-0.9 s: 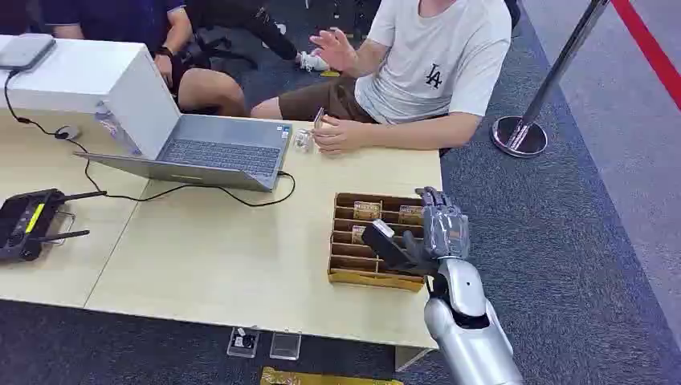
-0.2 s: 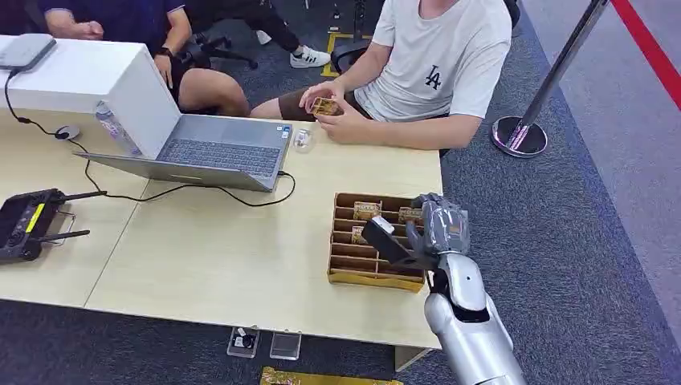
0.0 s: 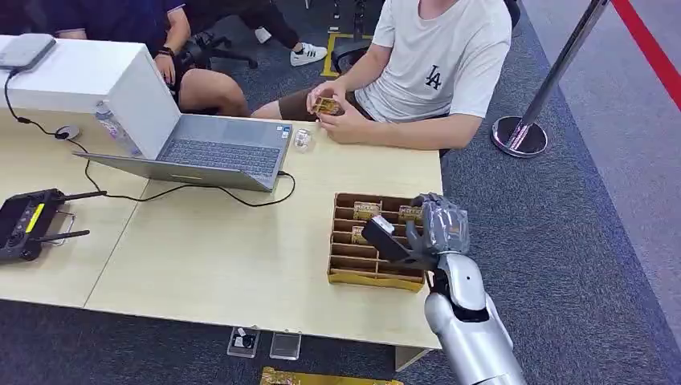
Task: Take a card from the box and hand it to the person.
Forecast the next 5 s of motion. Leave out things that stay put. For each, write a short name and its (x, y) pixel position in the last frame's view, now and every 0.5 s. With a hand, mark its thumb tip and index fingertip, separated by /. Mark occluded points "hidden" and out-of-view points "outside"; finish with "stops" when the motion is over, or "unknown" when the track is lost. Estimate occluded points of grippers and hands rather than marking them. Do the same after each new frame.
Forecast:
brown cardboard divider box: (378, 241) (378, 241) (378, 241) (378, 238) (378, 238) (368, 248) stops
gold printed card: (412, 214) (412, 214) (412, 214) hidden (411, 215) (386, 215) (390, 196) (423, 172) (420, 170) (381, 152) (326, 77)
gold printed card: (327, 105) (329, 107) (327, 107) (328, 108) (325, 105) (338, 121) (340, 126) (339, 127) (339, 127) (339, 127) (335, 115)
robot hand: (410, 222)/(413, 202) (410, 223)/(412, 202) (408, 224)/(411, 202) (411, 217)/(412, 207) (410, 218)/(410, 208) (391, 218)/(388, 208) (398, 201)/(399, 192) (422, 175)/(420, 167) (420, 174)/(419, 167) (402, 184)/(443, 134) (413, 187)/(484, 128)
left hand of person in white shirt: (335, 98)/(312, 108) (335, 98)/(315, 107) (334, 97)/(313, 107) (335, 99)/(313, 108) (337, 99)/(310, 107) (348, 112)/(327, 122) (353, 119)/(330, 124) (353, 120)/(330, 124) (354, 120)/(330, 124) (354, 120)/(330, 124) (339, 105)/(321, 113)
right hand of person in white shirt: (339, 101)/(318, 115) (333, 99)/(319, 115) (333, 99)/(318, 115) (332, 100)/(319, 118) (329, 107)/(316, 118) (337, 119)/(328, 126) (369, 126)/(357, 134) (413, 141)/(378, 151) (433, 142)/(382, 147) (390, 151)/(368, 135) (327, 84)/(313, 78)

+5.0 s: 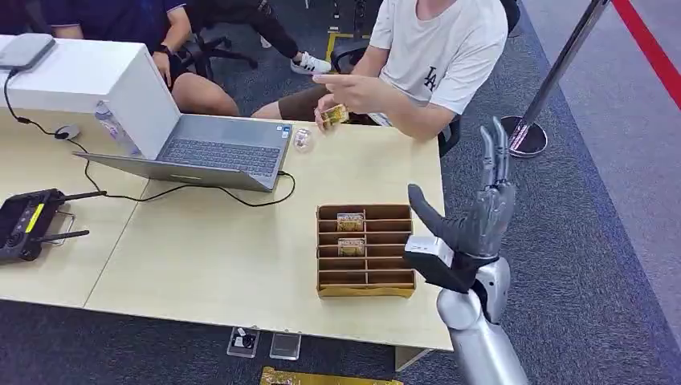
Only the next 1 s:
gold printed card: (326, 77) (311, 58) hidden
gold printed card: (335, 115) (322, 60) hidden
robot hand: (413, 187)/(484, 128) (527, 230)/(654, 203) outside
left hand of person in white shirt: (339, 105)/(321, 113) outside (314, 79)/(297, 68)
right hand of person in white shirt: (327, 84)/(313, 78) (315, 57)/(300, 62) (307, 52)/(294, 58)

